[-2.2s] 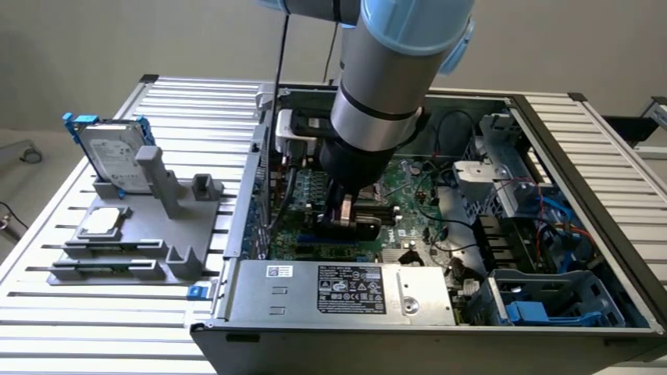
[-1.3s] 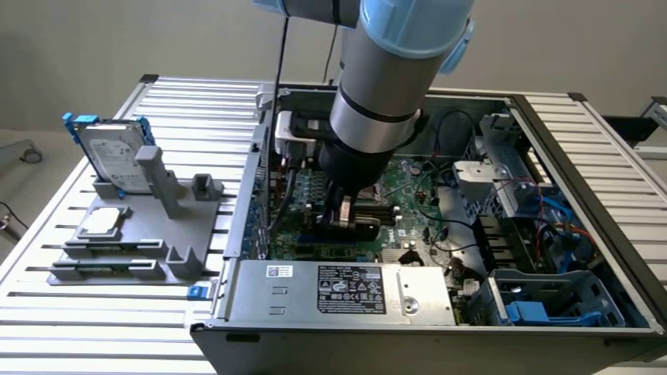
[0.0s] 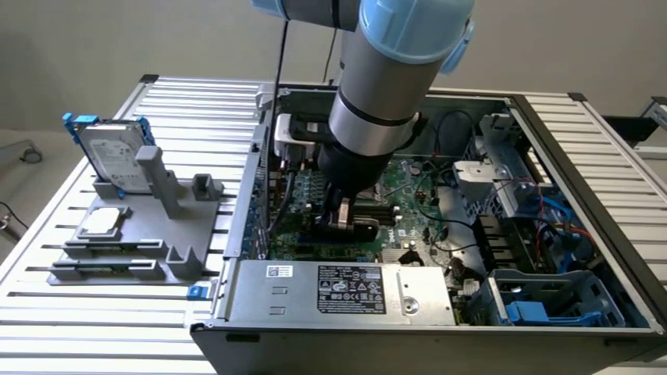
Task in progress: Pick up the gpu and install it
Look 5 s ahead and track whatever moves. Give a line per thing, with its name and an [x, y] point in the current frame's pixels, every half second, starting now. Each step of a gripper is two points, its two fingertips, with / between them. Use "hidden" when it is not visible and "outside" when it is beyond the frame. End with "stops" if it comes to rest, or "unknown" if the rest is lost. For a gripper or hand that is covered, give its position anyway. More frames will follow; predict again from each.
gripper: [325, 218]/[325, 228] [325, 218]/[325, 228] [325, 219]/[325, 228] [325, 219]/[325, 229] [325, 216]/[325, 230] [325, 213]/[325, 227] [325, 207]/[325, 222] [325, 202]/[325, 217] [326, 202]/[326, 211] [327, 205]/[327, 205] [334, 205]/[334, 205]

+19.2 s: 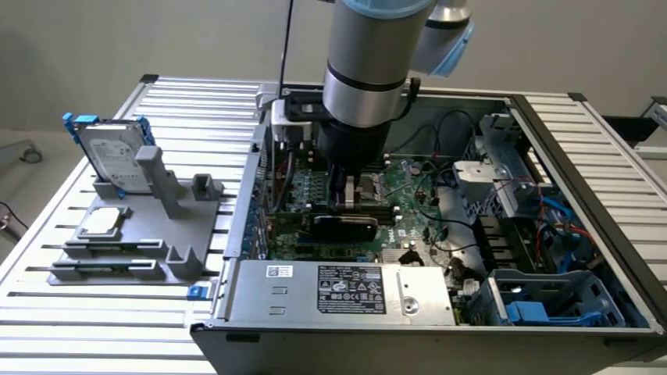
gripper: [334, 211]/[334, 211] [334, 211]/[334, 212] [334, 211]/[334, 212] [335, 207]/[335, 208] [331, 207]/[331, 207] [323, 207]/[323, 207] [317, 206]/[317, 206] [308, 205]/[308, 205] [300, 204]/[300, 204] [290, 204]/[290, 204] [283, 204]/[283, 204]

